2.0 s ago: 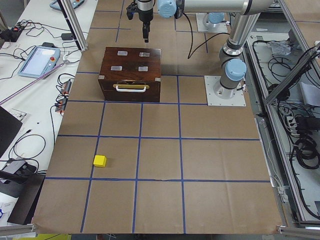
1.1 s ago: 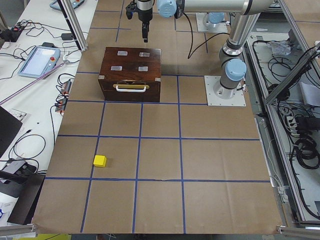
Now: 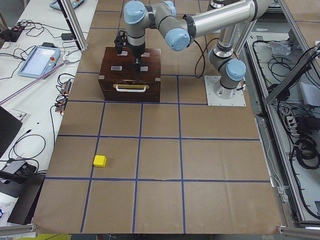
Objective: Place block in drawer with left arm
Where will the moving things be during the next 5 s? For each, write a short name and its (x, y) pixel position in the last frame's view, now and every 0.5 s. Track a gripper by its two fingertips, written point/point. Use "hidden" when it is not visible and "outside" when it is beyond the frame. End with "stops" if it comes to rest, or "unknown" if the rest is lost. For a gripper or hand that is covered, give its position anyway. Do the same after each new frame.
robot's left gripper: (138, 73)/(139, 60) (137, 88)/(137, 73) (133, 92)/(134, 76) (133, 95)/(133, 79) (131, 97)/(132, 82) (131, 99)/(132, 84) (130, 102)/(131, 88) (129, 105)/(130, 90) (128, 105)/(130, 91) (128, 108)/(129, 94) (127, 110)/(129, 96)

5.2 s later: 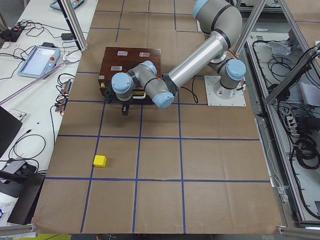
wooden drawer with white handle: (130, 88) (130, 90) (129, 93) (129, 94) (129, 96) (129, 97) stops
robot's left gripper: (127, 111)/(129, 97) (128, 117)/(130, 102) (128, 120)/(130, 105) (128, 124)/(130, 109) (128, 127)/(131, 113) (129, 131)/(131, 116) (123, 132)/(125, 117) (113, 139)/(116, 123) (103, 153)/(107, 136) (97, 166)/(101, 148) (98, 168)/(102, 151)

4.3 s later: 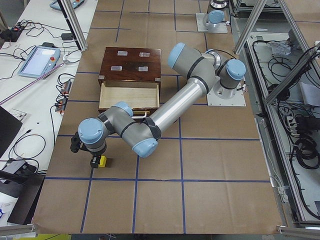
yellow block: (100, 161) (100, 161) (100, 161) hidden hidden hidden (100, 153) (110, 137) (120, 120) (125, 107) (127, 96)
robot's left gripper: (98, 163)/(103, 145) (97, 167)/(101, 150) (99, 169)/(103, 152) (100, 170)/(104, 154) (101, 168)/(104, 158) (100, 167)/(102, 157) (102, 157)/(104, 147) (113, 142)/(115, 132) (124, 127)/(125, 118) (129, 106)/(129, 98) (128, 90)/(129, 82)

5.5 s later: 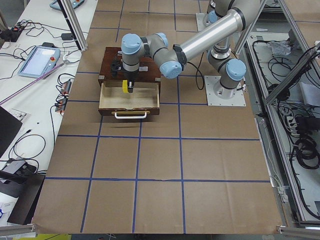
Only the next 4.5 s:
yellow block: (128, 86) (130, 93) (131, 97) stops
robot's left gripper: (131, 92)/(132, 84) (130, 94)/(131, 84) (129, 91)/(130, 78) (136, 79)/(135, 66) (141, 59)/(139, 47) (148, 47)/(146, 36) (152, 44)/(151, 34) (154, 46)/(154, 36) stops

